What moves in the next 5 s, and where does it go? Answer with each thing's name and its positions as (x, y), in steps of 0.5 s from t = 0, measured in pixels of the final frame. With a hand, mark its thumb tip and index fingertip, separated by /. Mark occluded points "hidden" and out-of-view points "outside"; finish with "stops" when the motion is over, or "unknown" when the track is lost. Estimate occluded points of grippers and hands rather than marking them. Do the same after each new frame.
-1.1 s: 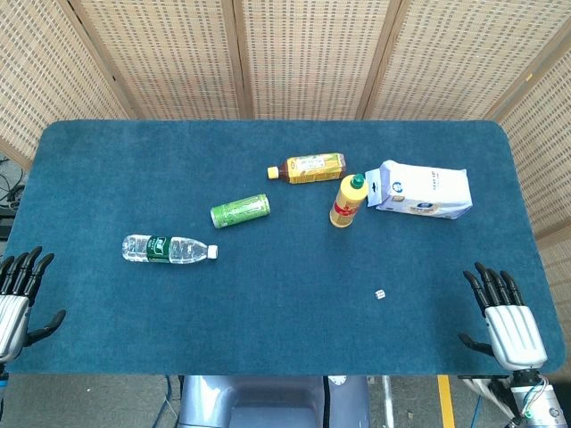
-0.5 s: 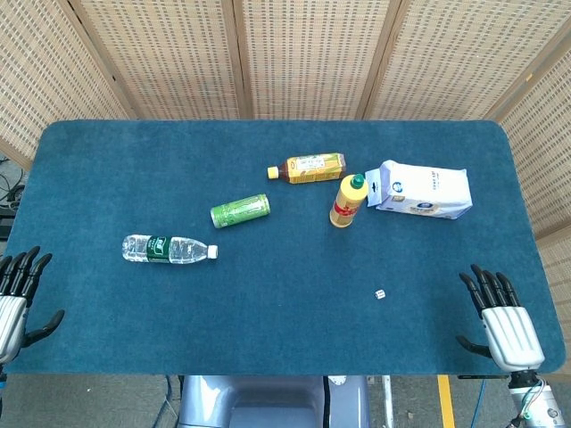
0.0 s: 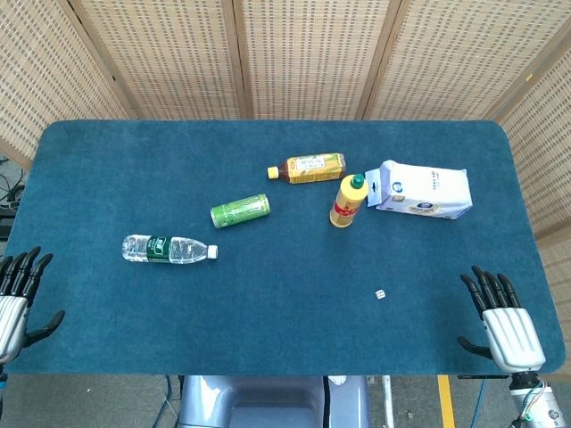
right robot hand: (459, 339)/(462, 276) (445, 335)/(443, 292) (412, 324)/(405, 292) (390, 319)/(381, 289) (380, 315)/(372, 288) (378, 310)/(370, 284) (379, 303)/(373, 282) stops

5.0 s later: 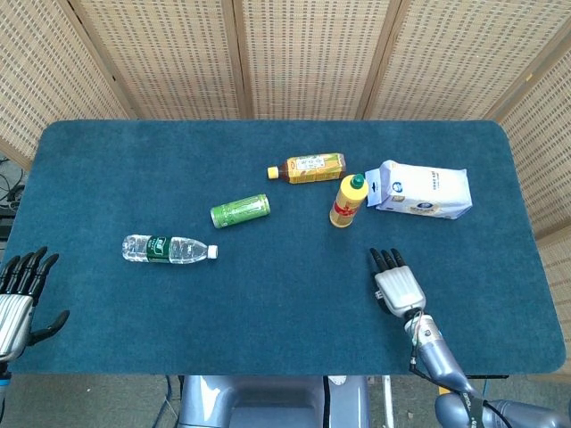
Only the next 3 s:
small white die: (380, 294) (380, 292) (377, 294) (379, 280) (384, 254) (383, 251) (403, 289)
right robot hand: (379, 300)/(375, 285) (382, 299)/(377, 285) (379, 300)/(375, 286) (381, 285)/(377, 273) (385, 260)/(381, 247) (385, 257)/(381, 243) (388, 262)/(381, 238)

